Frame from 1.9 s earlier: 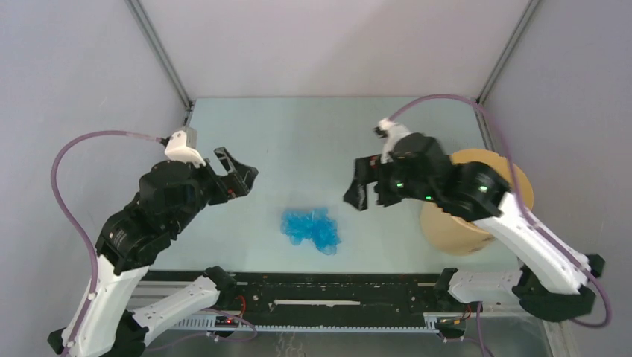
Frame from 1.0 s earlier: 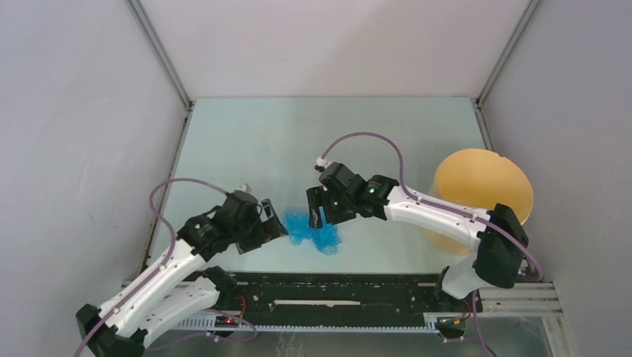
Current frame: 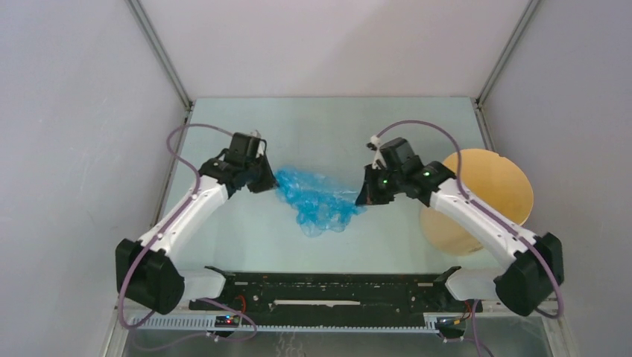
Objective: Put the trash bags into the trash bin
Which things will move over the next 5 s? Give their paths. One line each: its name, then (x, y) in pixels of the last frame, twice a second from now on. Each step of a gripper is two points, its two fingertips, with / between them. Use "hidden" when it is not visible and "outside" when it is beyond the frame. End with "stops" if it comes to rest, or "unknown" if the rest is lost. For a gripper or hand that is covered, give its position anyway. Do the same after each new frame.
blue plastic trash bag: (317, 200) (327, 202) (336, 205) (336, 201) (337, 197) (312, 198) (314, 198) (324, 198) (325, 188) (326, 99) (330, 166)
robot's left gripper: (276, 186)/(277, 186) (263, 197)/(290, 195) (322, 207)/(342, 213) (310, 198)/(331, 200) (323, 198)/(323, 198) (303, 186)/(303, 186) (315, 187)/(315, 187) (319, 182)/(319, 182) (296, 187)/(296, 187) (271, 62)/(271, 62) (284, 240)/(284, 240)
robot's right gripper: (356, 204)/(356, 204) (351, 210)/(351, 210) (340, 186)/(340, 186) (341, 177)/(341, 177) (343, 175)/(343, 175) (363, 172)/(374, 184) (331, 201)/(349, 204) (333, 208)/(335, 208) (354, 183)/(354, 183) (387, 83)/(387, 83) (368, 248)/(368, 248)

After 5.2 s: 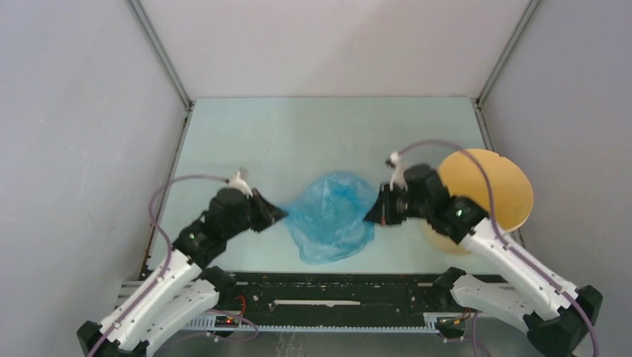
blue plastic trash bag: (332, 218) (324, 87) (324, 163) (320, 189) (330, 198) (338, 206) (329, 208) (307, 199) (297, 186) (315, 177) (338, 172)
robot's left gripper: (287, 211)/(287, 211) (265, 76)/(265, 76) (278, 219)/(278, 219) (262, 193)/(271, 192) (258, 166)/(281, 176) (310, 184)/(331, 200) (315, 192)/(315, 192) (297, 148)/(297, 148) (319, 150)/(319, 150) (322, 138)/(322, 138) (323, 132)/(323, 132)
robot's right gripper: (365, 218)/(365, 218) (385, 98)/(385, 98) (367, 224)/(367, 224) (356, 177)/(356, 177) (349, 172)/(349, 172) (348, 174)/(348, 174) (350, 171)/(350, 171) (348, 167)/(375, 174) (337, 190)/(361, 199) (330, 200)/(350, 212) (368, 179)/(387, 195)

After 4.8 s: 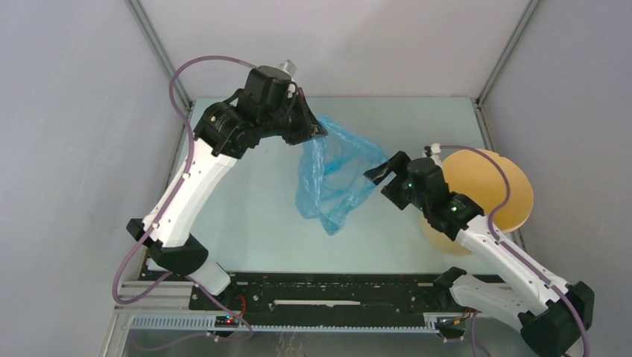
blue plastic trash bag: (337, 171) (340, 173) (340, 175) (332, 176) (322, 179) (326, 180) (328, 186) (325, 188) (320, 182) (315, 179) (311, 179)
robot's left gripper: (325, 131)/(325, 131) (330, 131)/(330, 131) (327, 136)/(327, 136) (328, 135)/(328, 135) (321, 133)/(321, 133) (311, 125)/(311, 125) (310, 133)/(310, 133) (315, 133)/(315, 133) stops
robot's right gripper: (366, 174)/(382, 190) (358, 189)/(379, 204) (373, 192)/(393, 203) (360, 193)/(385, 204) (350, 205)/(373, 214) (368, 217)/(388, 225) (366, 218)/(385, 225) (357, 217)/(377, 226) (360, 215)/(377, 222) (352, 214)/(365, 219) (340, 214)/(354, 217)

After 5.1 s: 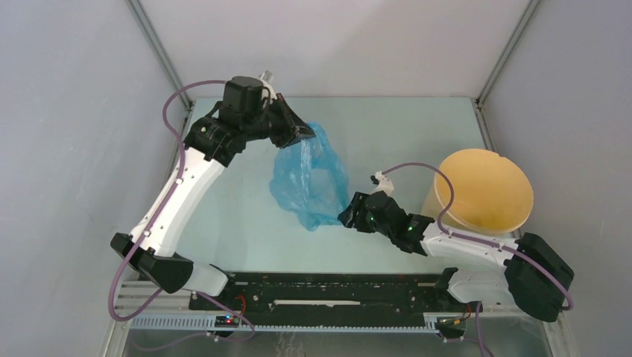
blue plastic trash bag: (310, 179) (315, 186) (318, 173) (306, 71) (301, 182) (316, 108) (319, 135) (316, 217) (305, 164) (280, 227) (297, 169)
robot's left gripper: (316, 132)/(316, 132) (307, 139)/(307, 139) (288, 165)/(288, 165) (248, 60)/(248, 60) (268, 219)/(268, 219) (278, 107)/(278, 107) (246, 123)/(246, 123) (267, 204)/(267, 204) (251, 120)/(251, 120) (256, 188)/(256, 188) (248, 140)/(248, 140)
robot's right gripper: (340, 216)/(353, 218) (348, 214)/(348, 214) (356, 191)/(356, 191) (355, 68)/(355, 68) (350, 218)/(350, 218) (360, 106)/(360, 106) (381, 123)/(381, 123) (362, 202)/(362, 202) (363, 143)/(363, 143) (340, 216)/(340, 216) (352, 150)/(352, 150)

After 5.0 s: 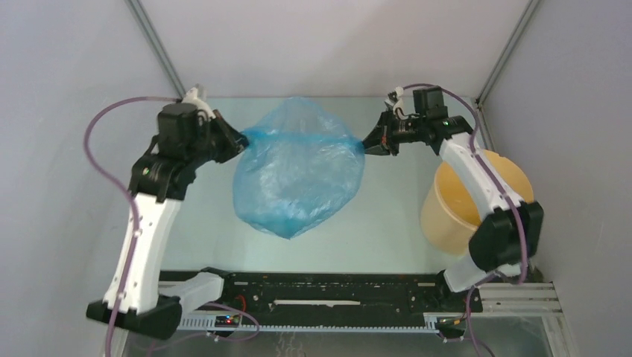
blue plastic trash bag: (297, 168) (293, 164) (280, 161) (281, 171) (289, 186) (296, 197) (310, 193) (333, 177) (348, 168) (343, 170) (337, 183)
robot's left gripper: (250, 140)/(250, 140) (247, 114)/(247, 114) (256, 111)/(256, 111) (268, 128)/(268, 128) (274, 140)/(274, 140) (281, 146)/(281, 146) (265, 159)/(284, 172) (237, 188)/(258, 188) (297, 180)/(315, 170) (282, 185)/(306, 175) (228, 150)/(259, 140)
robot's right gripper: (354, 151)/(354, 151) (364, 150)/(379, 151) (360, 138)/(374, 157) (343, 136)/(349, 172) (343, 141)/(350, 174) (332, 157)/(339, 180) (341, 126)/(341, 126) (356, 152)/(356, 152) (341, 135)/(341, 135) stops

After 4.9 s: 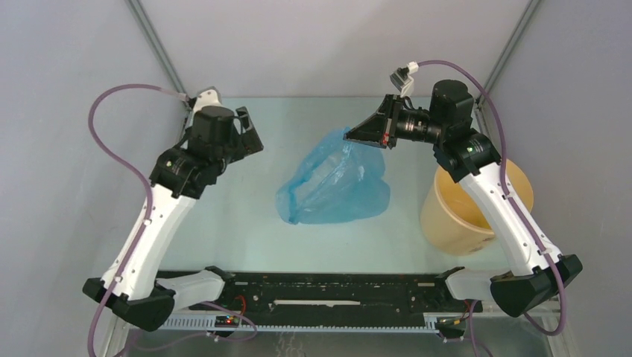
blue plastic trash bag: (337, 182) (337, 185) (339, 187) (336, 187) (318, 187) (290, 188) (261, 189) (233, 193) (206, 198) (198, 203) (200, 209)
yellow trash bin: (477, 201) (477, 201) (477, 201) (477, 201) (477, 201) (477, 201) (477, 201) (437, 193) (394, 185) (368, 182) (352, 180)
robot's left gripper: (225, 149)/(256, 137) (279, 200)/(300, 192) (284, 208)/(301, 202) (296, 208)/(298, 207) (244, 170)/(244, 170) (216, 160)/(216, 160) (203, 143)/(203, 143) (184, 136)/(184, 136) (166, 139)/(166, 139) (153, 141)/(153, 141) (156, 132)/(156, 132)
robot's right gripper: (345, 135)/(345, 135) (343, 130)/(343, 130) (342, 129)/(342, 129) (342, 129)/(342, 129) (355, 146)/(356, 146) (396, 157)/(419, 164) (425, 183)/(452, 190) (420, 184)/(429, 185) (373, 183)/(373, 183) (324, 184)/(324, 184) (314, 183)/(323, 179)

